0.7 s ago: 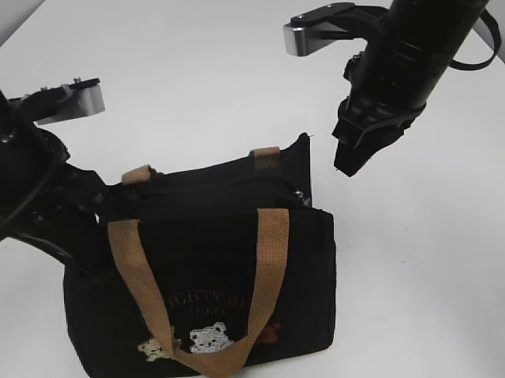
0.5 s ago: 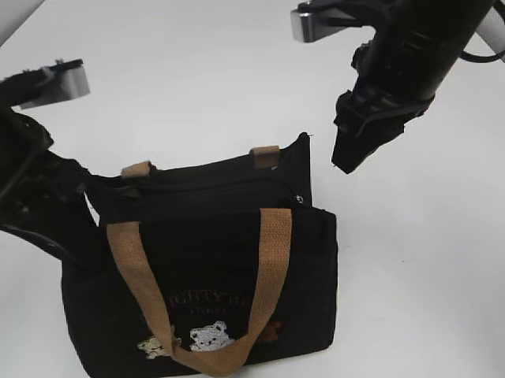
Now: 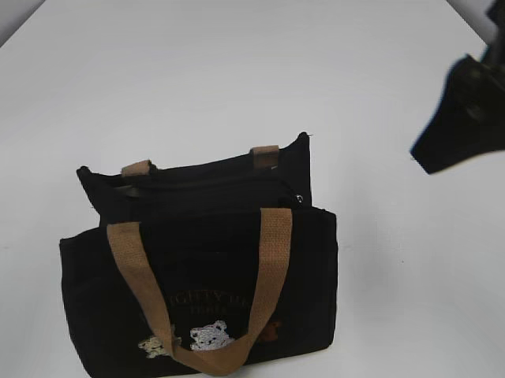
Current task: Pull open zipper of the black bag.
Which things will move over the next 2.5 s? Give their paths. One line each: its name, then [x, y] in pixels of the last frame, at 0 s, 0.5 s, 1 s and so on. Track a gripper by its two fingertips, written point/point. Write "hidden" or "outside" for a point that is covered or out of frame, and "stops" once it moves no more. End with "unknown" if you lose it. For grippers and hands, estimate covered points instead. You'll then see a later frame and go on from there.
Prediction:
robot's right gripper: [434, 165]/[465, 141] outside stops

